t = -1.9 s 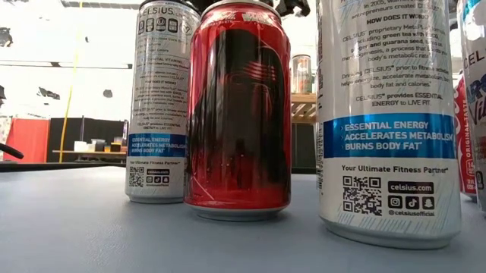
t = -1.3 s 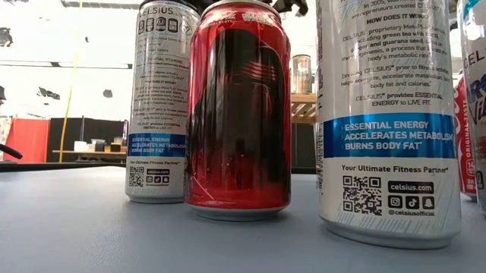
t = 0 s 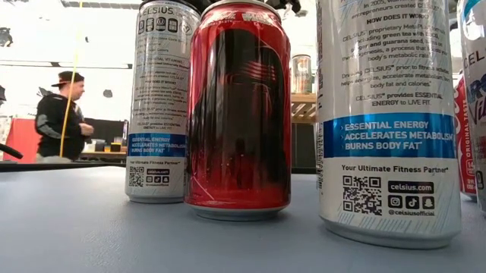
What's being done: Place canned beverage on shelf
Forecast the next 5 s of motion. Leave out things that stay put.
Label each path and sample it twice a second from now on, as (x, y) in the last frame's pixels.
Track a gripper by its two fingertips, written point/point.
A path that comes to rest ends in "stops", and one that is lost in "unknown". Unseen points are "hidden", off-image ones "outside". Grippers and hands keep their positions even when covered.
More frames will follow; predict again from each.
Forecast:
robot's left gripper: (238, 39)/(250, 38) (247, 39)/(257, 34) outside outside outside outside (242, 0)/outside (241, 1)/outside (240, 2)/outside (240, 4)/outside (245, 15)/outside
robot's right gripper: (250, 0)/(258, 9) outside outside outside outside outside outside outside outside outside outside

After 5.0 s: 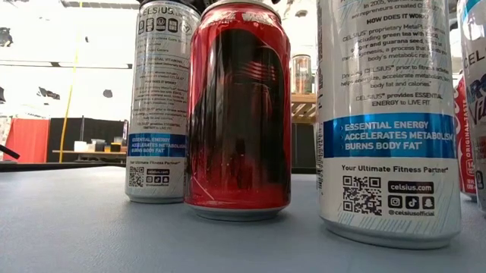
white and orange slim can: hidden hidden hidden (278, 10) (295, 27) (306, 49) (305, 50) (304, 52) (305, 57) stops
robot's left gripper: (245, 15)/outside (245, 41)/(244, 9) (245, 43)/(244, 14) (242, 53)/(243, 31) (235, 63)/(240, 45) (233, 66)/(240, 47) (237, 61)/(242, 43) (242, 54)/(247, 36) (247, 44)/(250, 25) (250, 45)/(253, 25) (260, 49)/(260, 31)
robot's right gripper: outside (277, 14)/(275, 20) (278, 16)/(275, 21) (286, 24)/(284, 28) (303, 30)/(302, 32) (316, 34)/(316, 37) (312, 35)/(312, 39) (311, 36)/(311, 39) (313, 45)/(312, 48) stops

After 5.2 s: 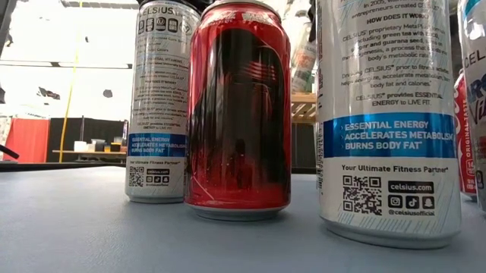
robot's left gripper: (265, 50)/(265, 35) (288, 56)/(290, 40) (295, 63)/(297, 49) (299, 67)/(301, 57) (302, 65)/(304, 56) (302, 64)/(304, 54) (301, 58)/(304, 47) (300, 51)/(302, 40) (303, 62)/(308, 52) (303, 66)/(308, 58) (304, 68)/(309, 60)
robot's right gripper: (312, 44)/(310, 47) (311, 42)/(309, 46) (312, 42)/(308, 45) (308, 40)/(305, 44) (307, 39)/(303, 43) (306, 39)/(302, 43) (308, 16)/(306, 20) outside stops

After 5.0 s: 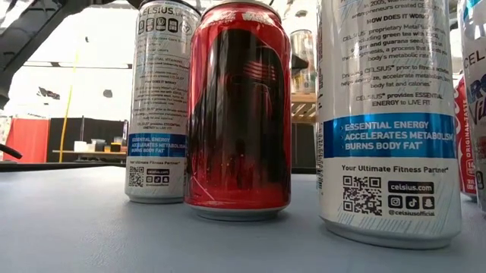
robot's left gripper: (304, 68)/(309, 60) (306, 74)/(312, 64) (306, 77)/(314, 65) (296, 82)/(303, 71) (274, 80)/(280, 71) (246, 55)/(254, 50) (243, 49)/(251, 44) (249, 51)/(256, 41) (287, 71)/(291, 66) (301, 85)/(301, 85) (304, 91)/(304, 91)
robot's right gripper: outside outside outside outside (304, 7)/(301, 12) (291, 47)/(291, 47) (297, 57)/(297, 57) (295, 44)/(295, 44) outside outside outside

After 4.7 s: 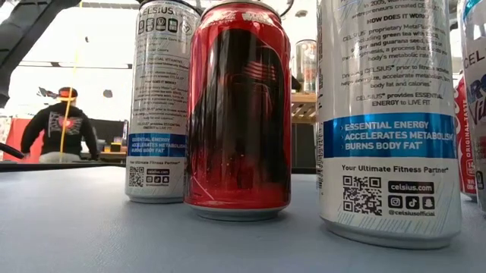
robot's left gripper: (301, 83)/(301, 83) (300, 94)/(300, 94) (271, 34)/(271, 33) outside outside outside outside outside outside outside outside
robot's right gripper: outside outside outside outside (372, 36)/(374, 51) (378, 58)/(386, 69) (391, 46)/(402, 63) (374, 63)/(394, 72) (369, 85)/(391, 88) (369, 97)/(394, 100) (377, 98)/(391, 99)

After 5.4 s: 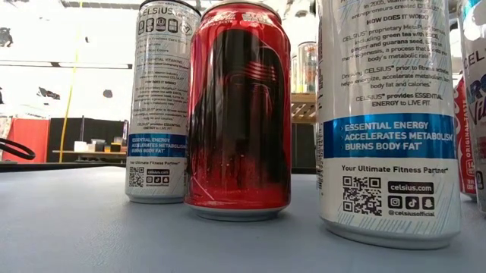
white and orange slim can: hidden hidden hidden (311, 34) (309, 32) (308, 34) (306, 35) (304, 34) (304, 34) (306, 32) (306, 25)
robot's left gripper: outside outside outside outside (287, 8)/outside (303, 18)/outside (311, 18)/outside (320, 16)/outside (321, 11)/outside (321, 11)/outside outside
robot's right gripper: (374, 74)/(384, 79) (341, 3)/(346, 16) (326, 7)/(325, 16) outside/(327, 7) outside/(327, 6) outside/(325, 7) outside/(316, 8) outside/(316, 7) outside/(315, 3) outside outside

